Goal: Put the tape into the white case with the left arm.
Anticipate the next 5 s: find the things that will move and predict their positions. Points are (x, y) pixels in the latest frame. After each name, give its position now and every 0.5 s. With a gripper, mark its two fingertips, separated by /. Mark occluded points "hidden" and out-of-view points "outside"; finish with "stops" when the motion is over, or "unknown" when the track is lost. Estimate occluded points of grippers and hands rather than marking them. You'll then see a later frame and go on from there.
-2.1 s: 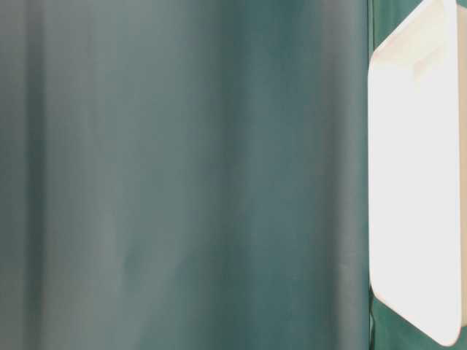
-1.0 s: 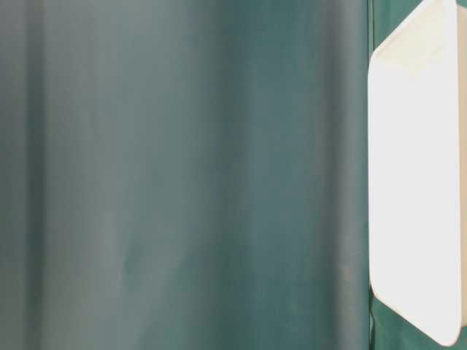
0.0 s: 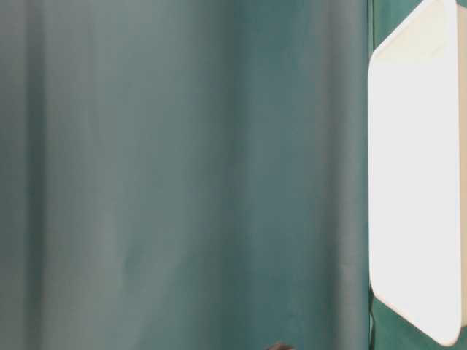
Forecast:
robot's left gripper: (276, 345)/outside (314, 340)/outside (320, 349)/outside outside outside outside outside outside outside outside outside

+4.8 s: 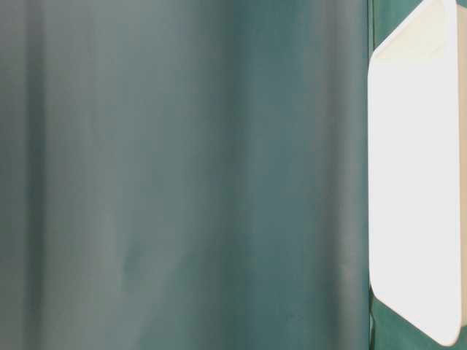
blue tape roll: hidden hidden hidden (424, 269) (375, 252) (381, 255) (409, 250) (417, 249) stops
robot's left gripper: outside outside (466, 326)/outside (376, 251)/(383, 253) (343, 253)/(349, 251) (361, 263)/(366, 259) (359, 266)/(375, 254) (354, 266)/(373, 251) (326, 269)/(347, 273) (320, 341)/outside outside

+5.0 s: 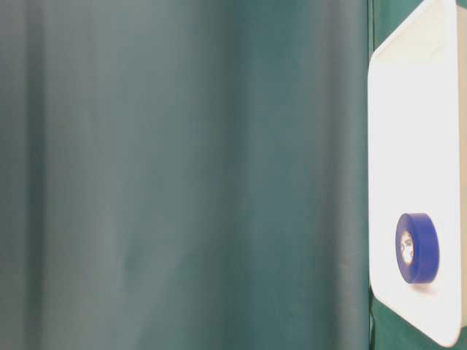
robot's left gripper: outside outside outside (394, 285)/(415, 309) (439, 210)/outside outside outside outside outside outside outside

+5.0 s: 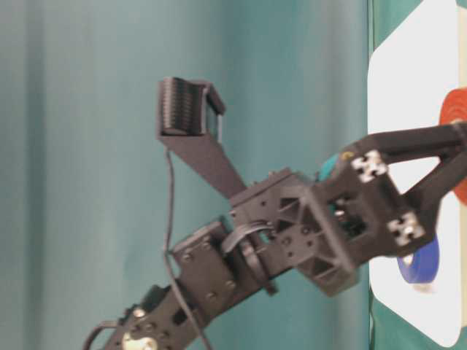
red tape roll: (466, 147) (438, 151) (414, 156) (397, 165) (386, 172) (420, 170) stops
robot's left gripper: outside (450, 137)/(462, 132) (391, 152)/(398, 147) (374, 166)/(381, 162) (383, 163)/(390, 157) (377, 169)/(403, 149) (363, 185)/(388, 169) (357, 219)/(387, 222) (354, 290)/(386, 316) outside outside

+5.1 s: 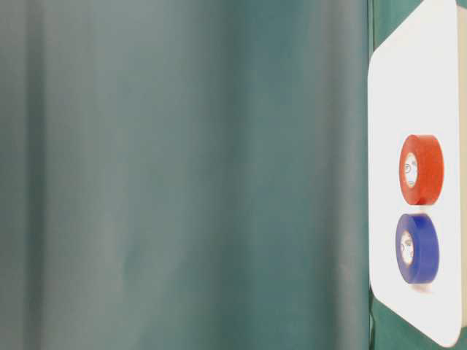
robot's left gripper: outside outside outside outside outside outside outside outside outside outside (388, 308)/(395, 311)

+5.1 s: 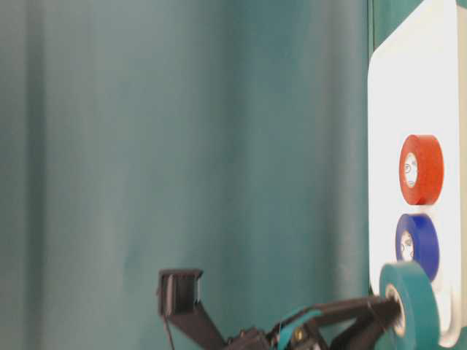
green tape roll: (409, 308) (399, 256) (412, 250) (429, 252) (440, 253) stops
robot's left gripper: (384, 297)/(390, 298) (381, 256)/(386, 253) (391, 249)/(397, 246) (390, 263)/(416, 251) (363, 269)/(385, 260) (345, 298)/(366, 302) outside outside outside outside outside

